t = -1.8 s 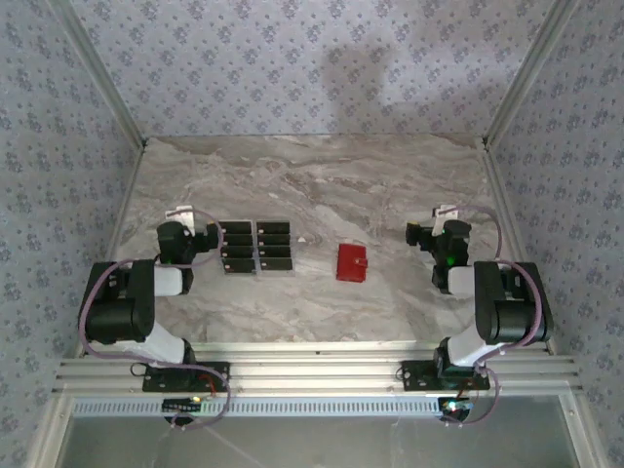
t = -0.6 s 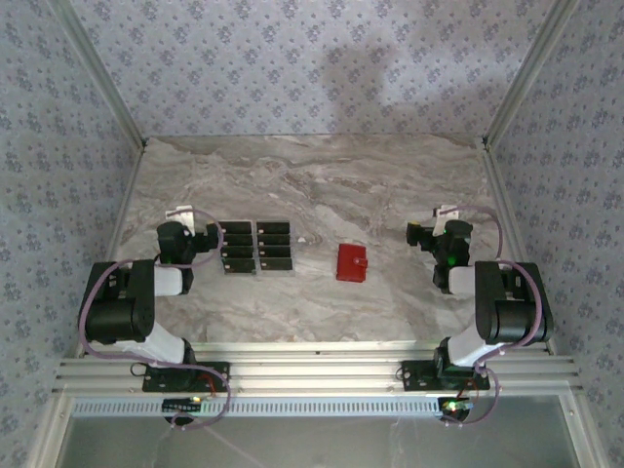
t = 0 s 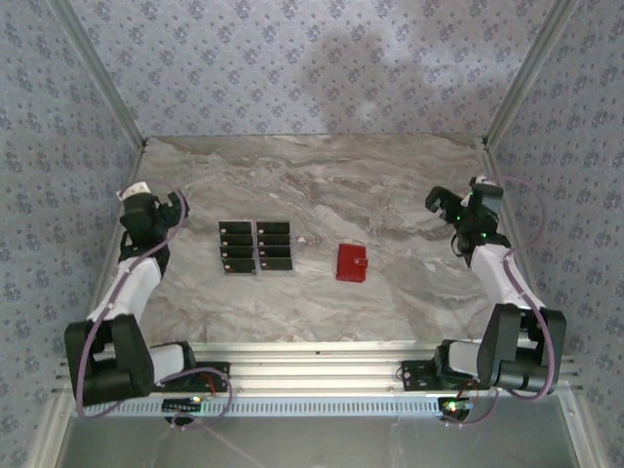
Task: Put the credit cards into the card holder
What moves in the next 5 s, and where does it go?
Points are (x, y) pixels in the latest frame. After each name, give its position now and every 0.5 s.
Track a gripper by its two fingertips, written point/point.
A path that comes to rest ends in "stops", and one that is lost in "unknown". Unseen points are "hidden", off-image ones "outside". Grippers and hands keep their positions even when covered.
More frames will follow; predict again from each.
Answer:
clear rack of black cards: (255, 247) (255, 247) (255, 247) (255, 247) (257, 246) (271, 236) (297, 218) (332, 206) (357, 205) stops
robot's left gripper: (140, 212)/(173, 196) (193, 230)/(221, 216) (203, 247)/(229, 231) (212, 243)/(236, 228) (222, 245)/(247, 231) (234, 242)/(259, 229) (261, 220)/(287, 210) (297, 203)/(323, 196) (325, 201)/(351, 197) (325, 204)/(351, 199) (293, 193)/(319, 185)
robot's right gripper: (435, 194)/(464, 210) (334, 223)/(365, 224) (286, 260)/(317, 249) (284, 263)/(315, 251) (294, 265)/(324, 254) (308, 249)/(340, 242) (331, 228)/(363, 226) (365, 223)/(396, 225) (388, 224)/(419, 231) (384, 215)/(415, 223) (362, 236)/(389, 240)

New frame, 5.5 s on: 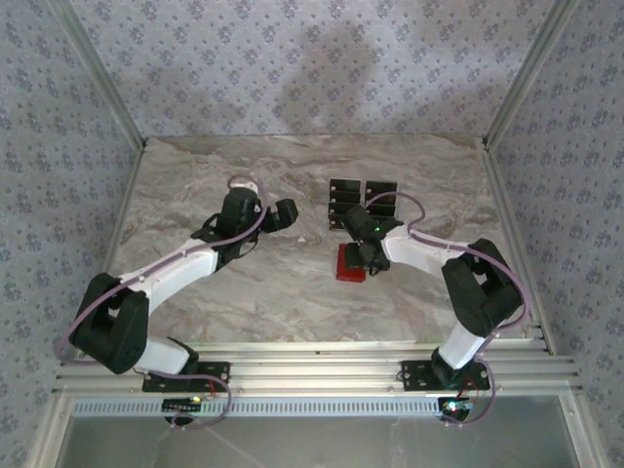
red card holder: (352, 262) (352, 262) (352, 262) (327, 265) (308, 266) (300, 259) (295, 251) (295, 251) (296, 259) (307, 264) (308, 266)
robot's left gripper: (264, 215)/(292, 206) (260, 228)/(288, 219) (260, 227)/(288, 218) (252, 242)/(280, 232) (259, 263)/(285, 252) (267, 255)/(288, 240) (272, 242)/(283, 228) (282, 238)/(284, 235) (284, 247)/(285, 247) (277, 257)/(292, 246) (273, 255)/(292, 248)
robot's right gripper: (353, 262)/(374, 263) (352, 259)/(369, 259) (358, 257)/(359, 257) (331, 260)/(331, 260) (310, 258)/(310, 258) (302, 250)/(303, 250) (299, 240)/(299, 240) (297, 239)/(298, 239) (325, 250)/(325, 250) (323, 253)/(323, 253) (313, 244)/(314, 245)

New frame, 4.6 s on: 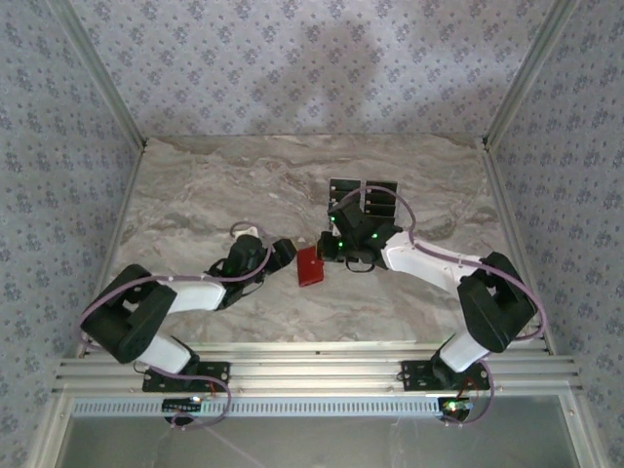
red card holder: (310, 265) (308, 266) (305, 267) (301, 270) stops
robot's left gripper: (276, 256)/(292, 246) (273, 256)/(292, 249) (272, 260)/(287, 255) (261, 272)/(278, 267) (256, 275)/(275, 269) (248, 272)/(270, 269) stops
robot's right gripper: (320, 251)/(320, 251) (314, 245)/(314, 245) (327, 258)/(328, 258) (344, 269)/(347, 270) (346, 269)/(356, 271) (333, 253)/(348, 255) (310, 257)/(326, 258) (307, 261)/(322, 263) (302, 259)/(317, 260) (297, 265)/(312, 266) (292, 265)/(307, 266)

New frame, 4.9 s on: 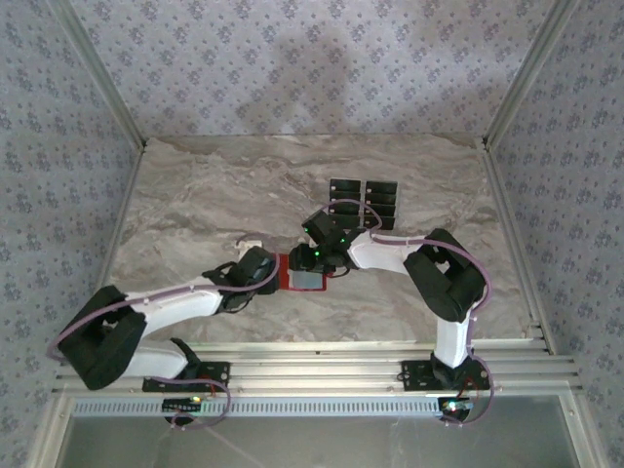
robot's left gripper: (249, 275)/(272, 274) (255, 273)/(277, 274) (272, 278)/(293, 283) (278, 276)/(298, 282) (276, 276)/(297, 281) (277, 275)/(297, 280) (277, 275)/(297, 280) (276, 274)/(297, 279) (266, 265)/(287, 270) (261, 272)/(283, 276) (256, 277)/(277, 278)
robot's right gripper: (293, 265)/(307, 266) (291, 264)/(306, 266) (290, 264)/(306, 266) (290, 264)/(305, 266) (290, 262)/(306, 265) (297, 260)/(313, 263) (299, 264)/(316, 268) (294, 263)/(310, 266) (281, 261)/(297, 264) (277, 258)/(293, 260) (289, 252)/(306, 253)

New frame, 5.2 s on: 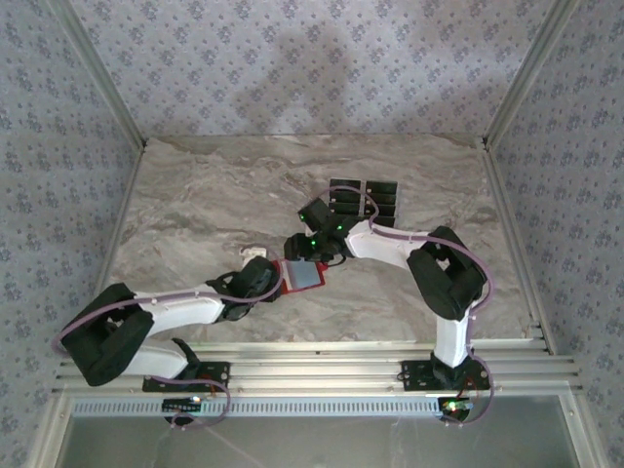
robot's left gripper: (252, 279)/(274, 279) (253, 270)/(274, 270) (256, 262)/(278, 263) (254, 265)/(276, 266) (265, 268)/(286, 271) (272, 276)/(293, 281) stops

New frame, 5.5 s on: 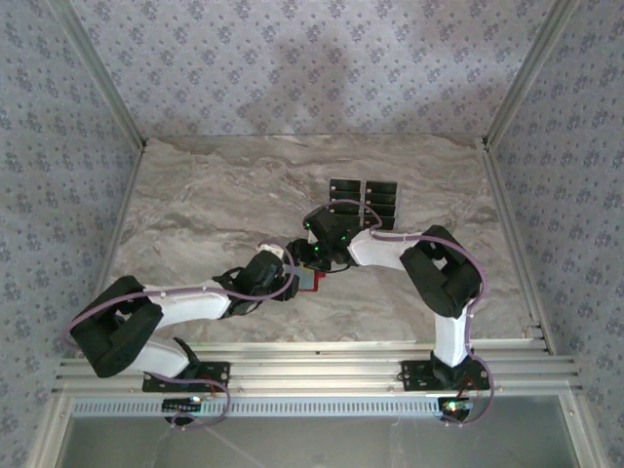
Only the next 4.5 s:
robot's left gripper: (272, 275)/(294, 280) (271, 274)/(293, 278) (273, 274)/(292, 278) (274, 273)/(293, 277) (275, 273)/(294, 276) (274, 273)/(295, 276) (270, 266)/(293, 269) (255, 271)/(279, 272) (254, 276)/(278, 278) (259, 274)/(283, 276)
robot's right gripper: (286, 261)/(302, 265) (283, 260)/(298, 264) (288, 254)/(304, 259) (293, 259)/(309, 263) (295, 263)/(312, 268) (292, 262)/(308, 267) (288, 260)/(304, 265) (280, 259)/(296, 264) (272, 258)/(288, 263) (269, 260)/(285, 265)

